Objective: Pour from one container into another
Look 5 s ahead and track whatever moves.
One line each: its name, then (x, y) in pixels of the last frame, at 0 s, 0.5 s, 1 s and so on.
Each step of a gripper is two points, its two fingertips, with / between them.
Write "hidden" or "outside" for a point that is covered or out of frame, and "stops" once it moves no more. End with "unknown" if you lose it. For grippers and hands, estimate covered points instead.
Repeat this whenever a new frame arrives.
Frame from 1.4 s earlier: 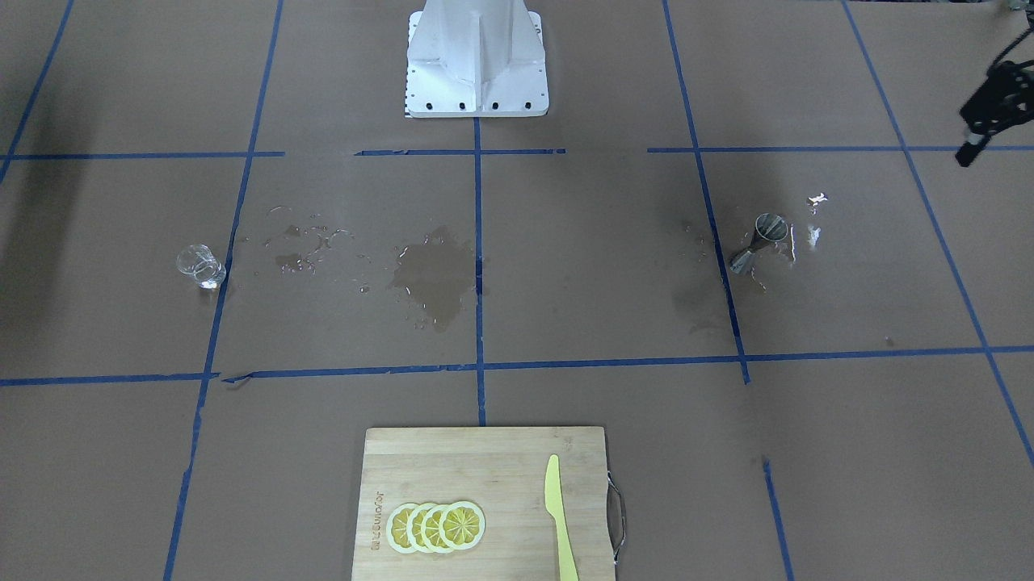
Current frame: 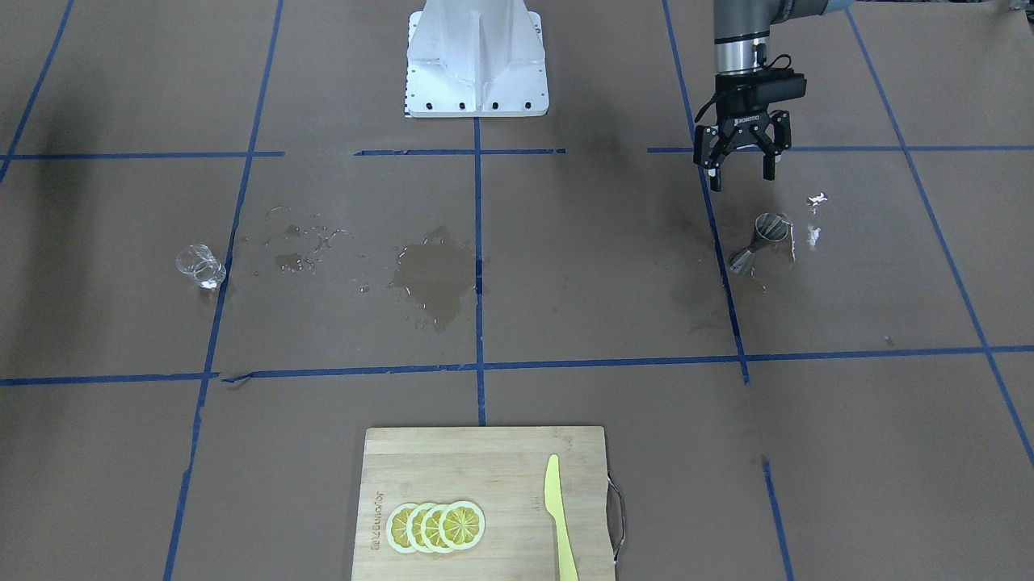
metal jigger: (759, 240) (759, 240) (759, 240) (759, 240) (759, 240) (759, 240) (759, 240) (759, 241) (752, 238) (740, 230) (727, 221)
robot's left gripper: (768, 180)/(719, 190) (768, 203)/(718, 214) (769, 226)/(721, 238) (796, 242)/(751, 257) (782, 252)/(740, 266) (776, 255)/(734, 269) (772, 259)/(738, 271) (768, 263)/(744, 271) (767, 265)/(755, 269) (755, 251)/(743, 254) (727, 248)/(714, 250)
robot's right gripper: outside outside outside (15, 193)/outside (16, 191)/outside (34, 182)/outside (69, 181)/outside (103, 185)/(34, 183) (120, 186)/(53, 185) (150, 195)/(83, 196) (186, 218)/(123, 222)

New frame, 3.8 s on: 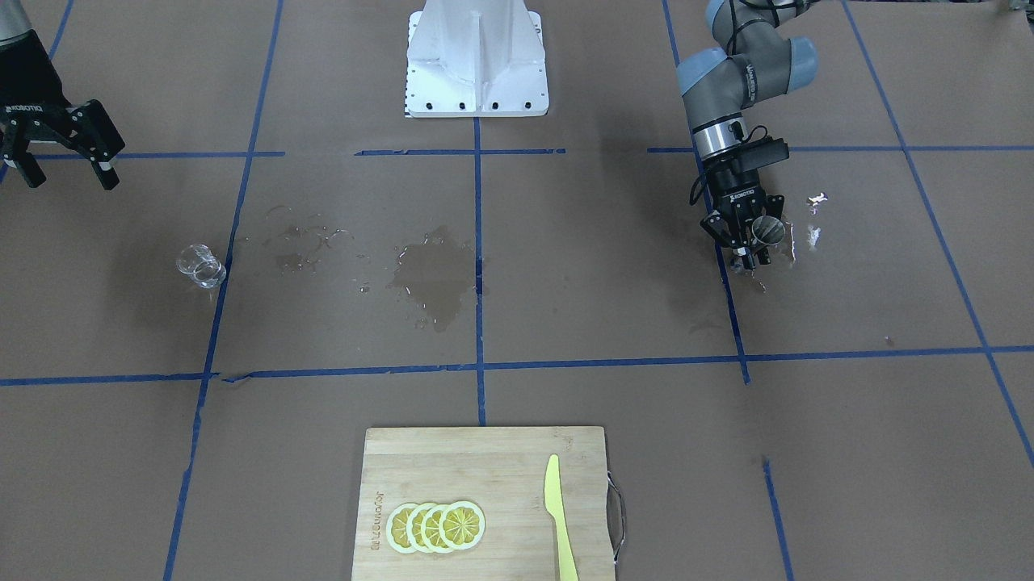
metal jigger: (758, 242) (745, 233) (732, 225) (721, 218) (718, 220) (716, 222) (717, 223) (717, 224) (719, 226) (716, 228) (702, 228)
robot's left gripper: (765, 266)/(752, 270) (761, 258)/(750, 261) (738, 248)/(725, 251) (720, 250)/(706, 251) (717, 251)/(703, 252) stops
robot's right gripper: (111, 186)/(43, 184) (138, 190)/(70, 190) (169, 210)/(104, 213) (204, 223)/(141, 227) (226, 243)/(165, 247) (236, 258)/(176, 262) (241, 270)/(181, 273) (238, 275)/(179, 277) (232, 280)/(181, 282) (223, 284)/(191, 285) (220, 285)/(186, 287)

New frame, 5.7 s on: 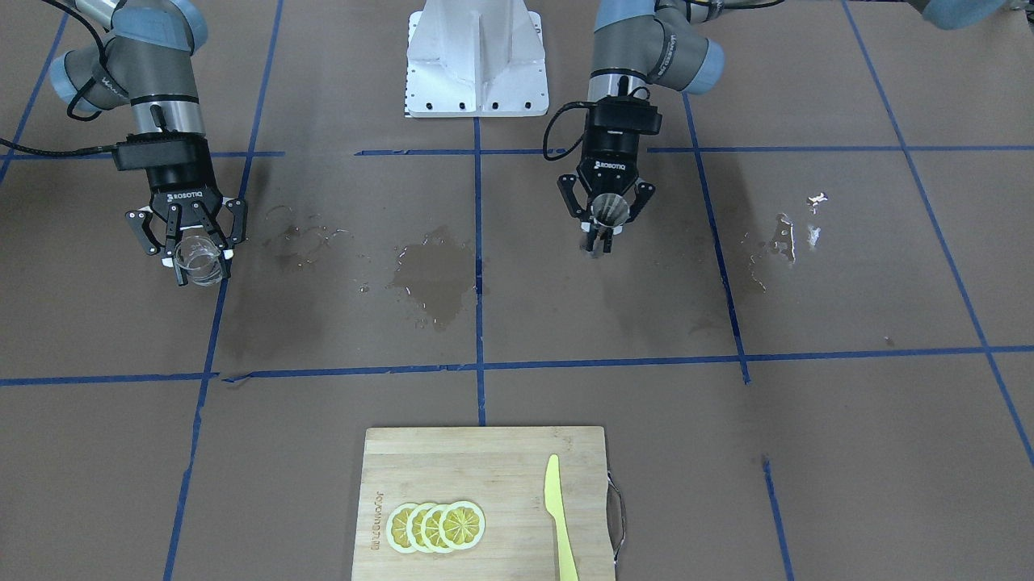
small clear glass beaker: (200, 260) (233, 261) (268, 263) (304, 246) (330, 224) (348, 206) (368, 204) (376, 203) stops
metal jigger: (604, 221) (532, 204) (486, 193) (471, 195) (460, 203) (445, 211) (436, 211) stops
robot's left gripper: (607, 253)/(593, 252) (530, 236)/(517, 231) (483, 225)/(471, 219) (469, 223)/(457, 215) (455, 236)/(445, 228) (444, 240)/(435, 231) (435, 239)/(425, 230) (427, 238)/(417, 229) stops
robot's right gripper: (225, 278)/(187, 284) (261, 276)/(222, 286) (288, 277)/(249, 290) (336, 258)/(300, 273) (365, 226)/(333, 241) (368, 224)/(339, 238) (385, 219)/(360, 233) (389, 218)/(366, 232) (398, 215)/(377, 228) stops

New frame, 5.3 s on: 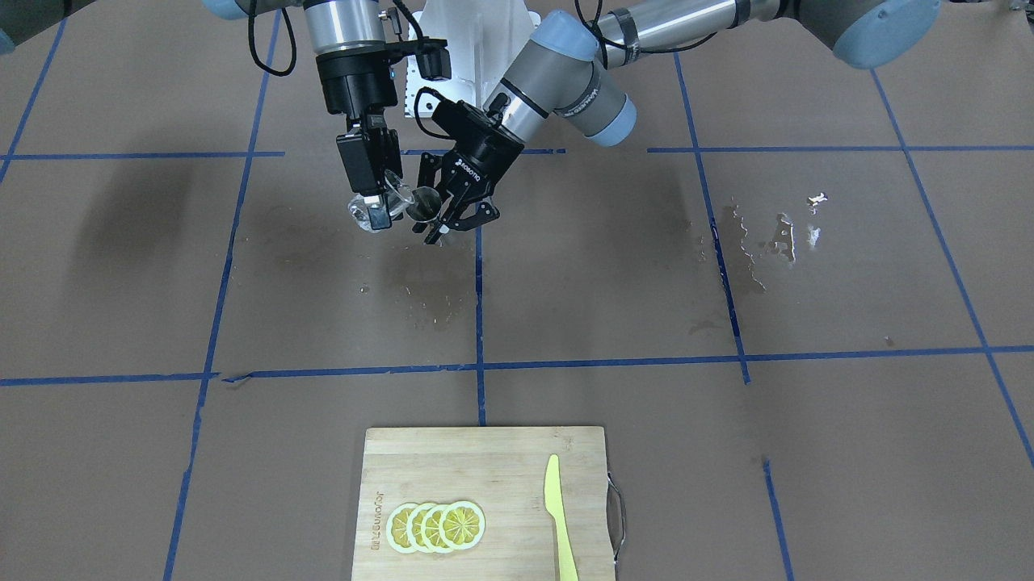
small clear glass beaker: (378, 207) (377, 207) (385, 203) (393, 199) (397, 196) (400, 192) (401, 189) (389, 191) (346, 206) (302, 221) (239, 229)
metal jigger: (430, 213) (430, 214) (431, 215) (431, 216) (431, 217) (431, 218) (431, 218) (433, 219) (441, 222) (449, 225) (510, 237)
robot's left gripper: (426, 241)/(417, 232) (427, 243)/(418, 234) (428, 244)/(419, 235) (428, 244)/(419, 235) (428, 245)/(419, 236) (428, 245)/(419, 236) (429, 245)/(419, 236) (430, 248)/(420, 239) (432, 250)/(422, 241) (448, 256)/(438, 247) (500, 267)/(489, 258)
robot's right gripper: (393, 217)/(383, 224) (390, 218)/(382, 223) (395, 214)/(391, 218) (403, 208)/(403, 210) (403, 207)/(405, 208) (405, 205)/(407, 206) (410, 203)/(405, 205) (411, 204)/(397, 206) (367, 226)/(340, 231) (318, 243)/(279, 251) (237, 250)/(193, 260)

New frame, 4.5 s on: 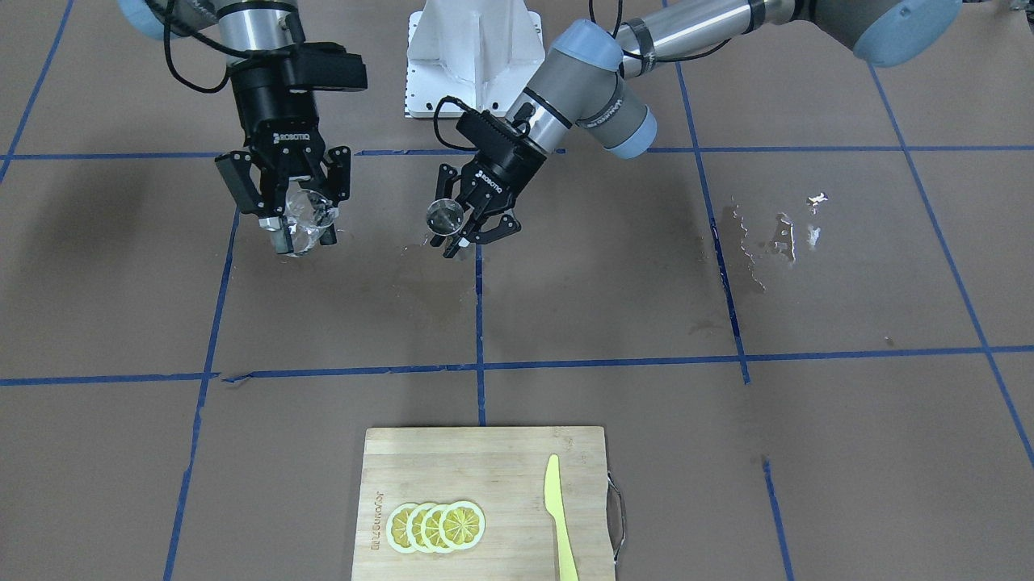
small clear glass beaker: (304, 221) (240, 229) (177, 237) (131, 240) (117, 243) (117, 247) (118, 251) (130, 250) (144, 247) (154, 245) (157, 243)
metal jigger: (448, 224) (509, 237) (570, 249) (694, 259) (757, 256) (774, 244) (790, 233) (779, 231) (763, 231) (751, 231) (751, 233)
robot's left gripper: (447, 256)/(437, 247) (498, 266)/(487, 257) (611, 290)/(597, 283) (737, 298)/(721, 293) (803, 292)/(788, 290) (826, 283)/(813, 282) (793, 265)/(781, 264) (774, 259)/(762, 259) (756, 258)/(744, 258) (755, 256)/(738, 256) (761, 254)/(725, 253)
robot's right gripper: (320, 243)/(281, 251) (239, 250)/(195, 260) (181, 259)/(135, 267) (141, 264)/(101, 267) (124, 269)/(89, 268) (117, 278)/(86, 275) (129, 277)/(99, 274) (152, 272)/(122, 269) (166, 267)/(136, 265) stops

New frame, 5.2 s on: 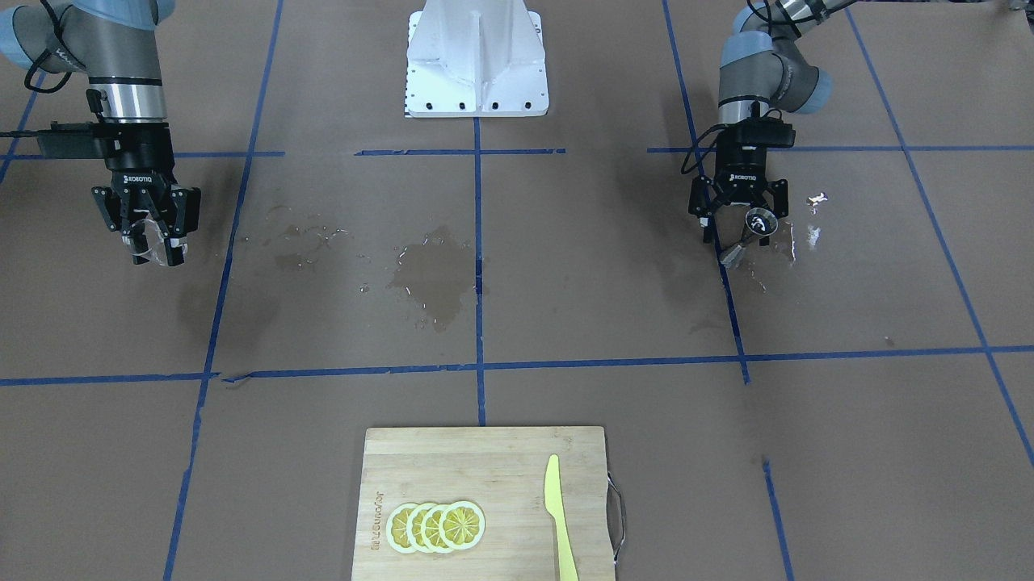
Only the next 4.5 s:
small clear glass beaker: (158, 242) (161, 241) (163, 241) (174, 241) (194, 243) (209, 245) (214, 249) stops
robot's left gripper: (760, 248)/(711, 245) (754, 237)/(701, 230) (756, 225)/(704, 215) (753, 205)/(704, 189) (764, 183)/(716, 163) (772, 180)/(723, 158) (777, 181)/(728, 159) (781, 182)/(731, 160) (783, 178)/(735, 154) (781, 168)/(735, 140)
robot's right gripper: (175, 264)/(145, 263) (179, 264)/(148, 262) (182, 264)/(152, 262) (187, 264)/(156, 263) (216, 266)/(186, 264) (224, 264)/(194, 263) (223, 264)/(187, 262) (231, 259)/(176, 256) (243, 249)/(187, 249) (247, 224)/(189, 223)

